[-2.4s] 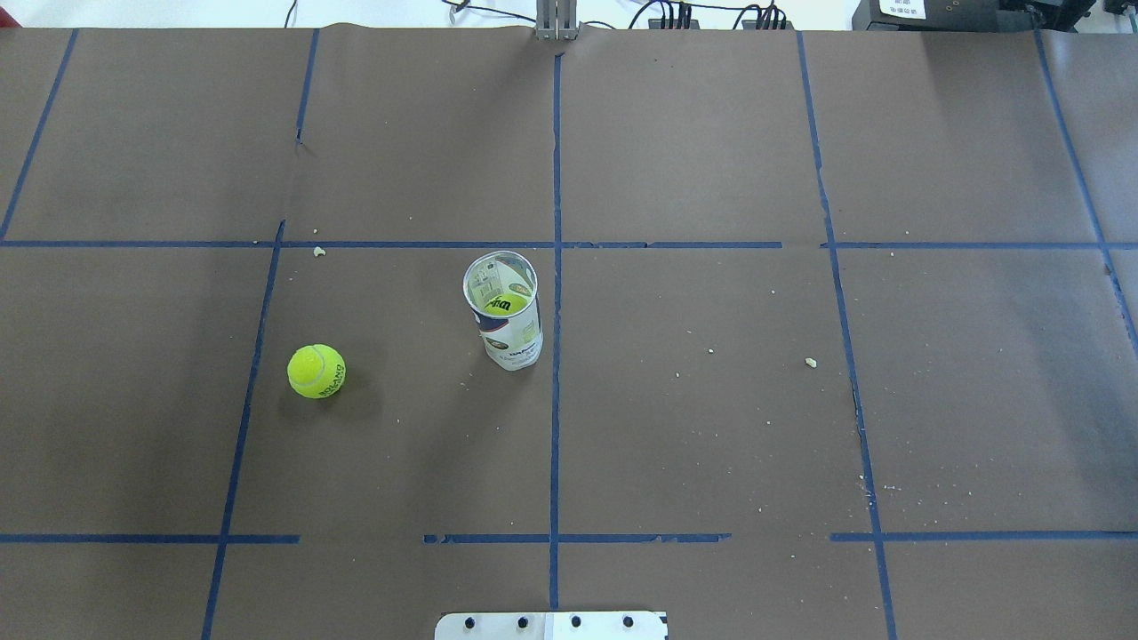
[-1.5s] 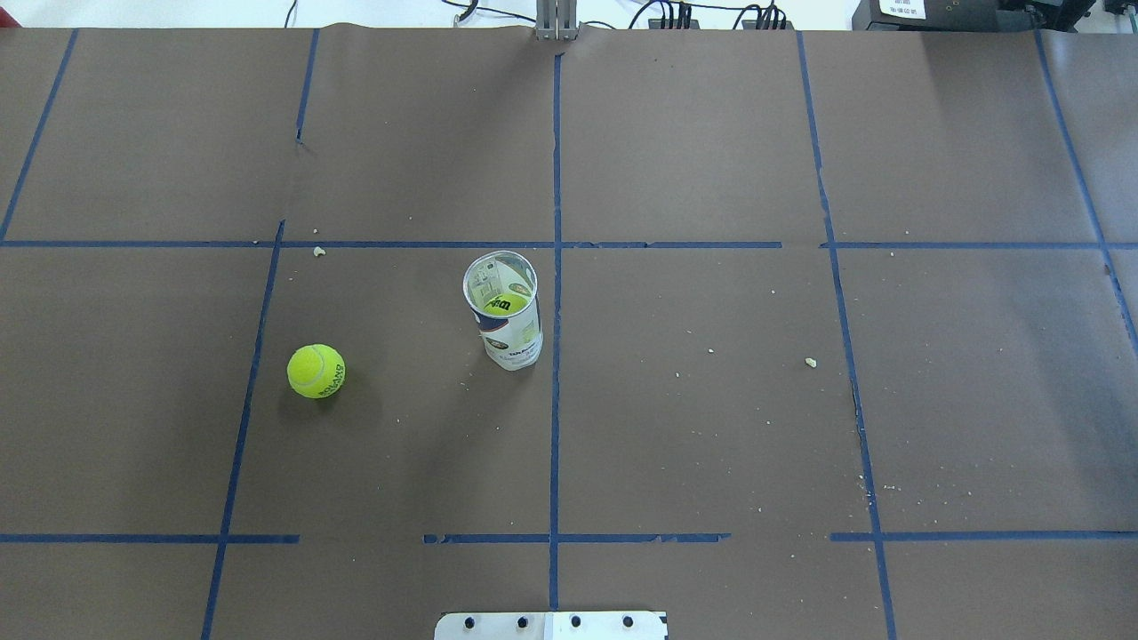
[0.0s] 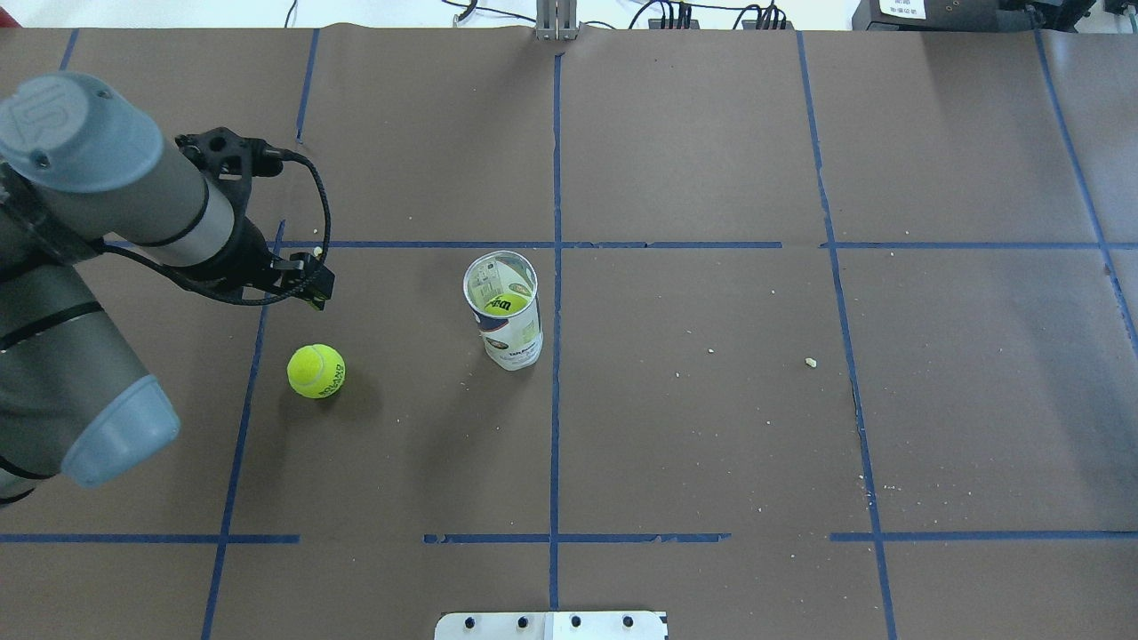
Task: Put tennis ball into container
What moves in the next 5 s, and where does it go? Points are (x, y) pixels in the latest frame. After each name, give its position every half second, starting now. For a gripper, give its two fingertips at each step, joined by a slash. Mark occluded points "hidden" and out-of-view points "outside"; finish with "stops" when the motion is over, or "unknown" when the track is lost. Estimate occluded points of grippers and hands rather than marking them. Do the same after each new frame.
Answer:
yellow tennis ball: (316, 372) (316, 372) (316, 372) (316, 372) (316, 372) (318, 372) (320, 371) (298, 330) (268, 271) (350, 257) (435, 260)
robot's left gripper: (243, 298)/(318, 304) (274, 328)/(346, 332) (262, 337)/(330, 338) (274, 346)/(341, 343) (287, 369)/(354, 366) (284, 372)/(350, 370) (299, 371)/(348, 369) (279, 334)/(328, 332) (226, 260)/(289, 258) (313, 253)/(377, 243) (408, 273)/(471, 261)

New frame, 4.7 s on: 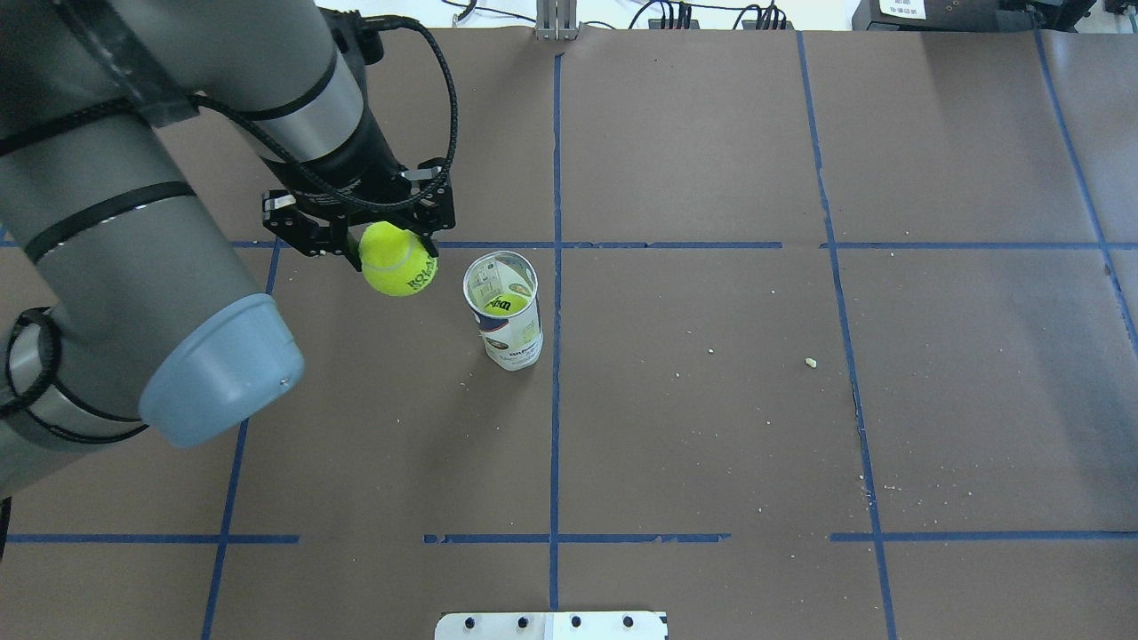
yellow tennis ball: (398, 258) (456, 261) (474, 271) (488, 281) (503, 291) stops
robot's left gripper: (361, 262)/(425, 251) (428, 271)/(489, 259) (467, 268)/(524, 256) (464, 274)/(529, 261) (452, 273)/(539, 256) (380, 239)/(466, 237) (216, 145)/(292, 160) outside/(35, 137) outside outside outside

